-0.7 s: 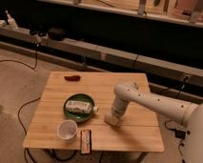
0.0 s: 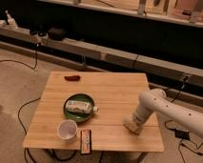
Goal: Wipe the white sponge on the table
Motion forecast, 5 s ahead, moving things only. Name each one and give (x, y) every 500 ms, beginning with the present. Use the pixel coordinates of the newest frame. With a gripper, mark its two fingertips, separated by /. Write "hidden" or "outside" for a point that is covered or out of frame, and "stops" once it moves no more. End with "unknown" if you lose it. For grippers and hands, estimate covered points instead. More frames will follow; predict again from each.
white sponge: (133, 126) (131, 117) (130, 108) (126, 104) (115, 108) (111, 116) (116, 123) (128, 125) (138, 122) (141, 115) (135, 107)
robot's right gripper: (135, 129)/(134, 130) (148, 122)/(147, 123) (139, 109)/(138, 110) (126, 104)/(125, 105) (116, 108)/(115, 109) (112, 120)/(111, 121) (118, 129)/(118, 130) (131, 132)/(130, 133) (140, 126)/(140, 127) (146, 118)/(145, 118) (140, 111)/(139, 111)

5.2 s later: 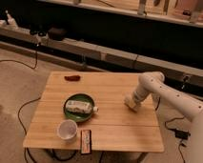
white sponge: (132, 103) (121, 108) (111, 112) (115, 122) (125, 126) (137, 121) (139, 112) (137, 103) (122, 100) (113, 109) (116, 120)
robot's right gripper: (133, 107)/(133, 107) (120, 107)/(119, 108) (113, 116)/(113, 117) (118, 126)/(118, 127) (128, 130)/(128, 131) (142, 125)/(142, 125) (147, 114)/(146, 115) (138, 105)/(138, 106) (123, 103)/(123, 104) (113, 111)/(113, 112) (117, 126)/(117, 127)

